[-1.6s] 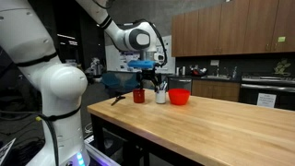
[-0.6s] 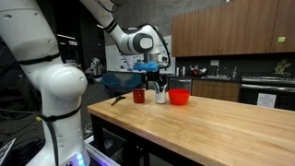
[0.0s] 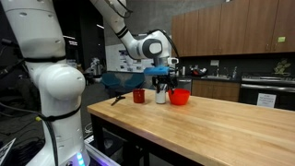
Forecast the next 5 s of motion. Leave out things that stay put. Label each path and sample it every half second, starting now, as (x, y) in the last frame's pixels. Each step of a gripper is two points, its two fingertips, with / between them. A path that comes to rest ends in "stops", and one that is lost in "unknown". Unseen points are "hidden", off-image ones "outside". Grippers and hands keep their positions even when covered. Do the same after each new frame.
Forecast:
white pen cup: (160, 97) (160, 97) (160, 97) (159, 96) (157, 95) (154, 94) stops
purple and white marker: (163, 91) (162, 91) (162, 91) (161, 91) (159, 90) (156, 89) stops
gray marker with black cap: (161, 90) (161, 90) (161, 90) (160, 90) (158, 89) (155, 88) stops
gripper: (172, 94)/(159, 93) (180, 95)/(167, 94) (180, 97)/(168, 95) (177, 95)/(165, 94) (171, 94)/(160, 93) (165, 95)/(154, 94) (167, 91)/(156, 91) (171, 82)/(160, 82) (177, 83)/(165, 84) (184, 87)/(172, 87) (185, 93)/(174, 93)

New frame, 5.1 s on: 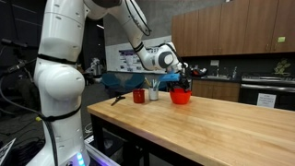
red bowl: (180, 96) (176, 98) (172, 100) (169, 101) (165, 101) stops
gripper: (185, 94)/(174, 93) (185, 97)/(173, 96) (178, 101)/(166, 99) (169, 102)/(156, 100) (167, 91)/(154, 89) (157, 82)/(146, 79) (154, 80)/(145, 76) (157, 85)/(149, 80) (162, 86)/(154, 81) (161, 89)/(155, 84) (159, 88)/(157, 87)

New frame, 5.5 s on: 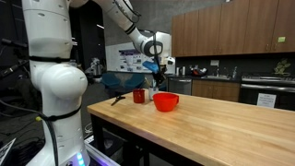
purple and white marker: (155, 89) (155, 89) (155, 89) (155, 89) (154, 87) (155, 82) (158, 76) (163, 75) (165, 84) (169, 93) (170, 98)
gripper: (158, 88)/(157, 87) (160, 88)/(155, 84) (159, 88)/(152, 82) (157, 87)/(153, 85) (155, 84)/(154, 83) (156, 77)/(155, 77) (159, 69)/(158, 68) (166, 68)/(164, 67) (166, 77)/(165, 77) (171, 88)/(170, 87) (173, 92)/(171, 91)

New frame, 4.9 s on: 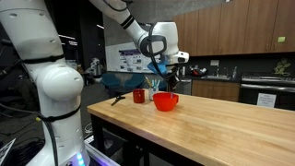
purple and white marker: (171, 98) (169, 99) (168, 99) (167, 100) (167, 100) (165, 101) (164, 101) (164, 102) stops
gripper: (173, 92)/(172, 91) (172, 92)/(170, 91) (175, 93)/(169, 89) (177, 83)/(166, 79) (167, 79)/(157, 76) (161, 80)/(151, 77) (162, 82)/(152, 78) (163, 83)/(155, 81) (161, 83)/(159, 83) stops

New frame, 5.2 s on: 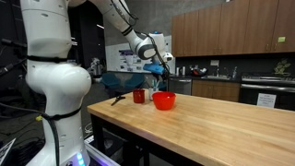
gray marker with black cap: (154, 88) (154, 88) (154, 88) (154, 88) (154, 88) (154, 88) (154, 88) (155, 88) (155, 88) (155, 86) (155, 80)
gripper: (164, 84)/(158, 82) (164, 84)/(158, 82) (164, 84)/(158, 82) (164, 84)/(158, 82) (164, 84)/(158, 82) (165, 84)/(157, 81) (165, 84)/(154, 81) (165, 85)/(155, 83) (161, 85)/(157, 84) (157, 83)/(156, 83) (157, 78)/(155, 77)

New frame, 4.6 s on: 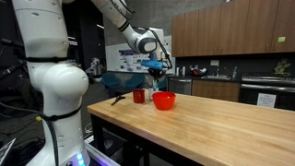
gray marker with black cap: (155, 86) (155, 78) (160, 78) (166, 79) (171, 80) (170, 92) (167, 97) stops
gripper: (157, 83)/(156, 82) (157, 76)/(155, 75) (161, 64)/(160, 64) (172, 61)/(170, 61) (174, 74)/(172, 73) (176, 85)/(174, 84) (179, 90)/(172, 86) (176, 83)/(166, 78) (169, 84)/(159, 79) (165, 85)/(155, 80) (164, 86)/(156, 82)

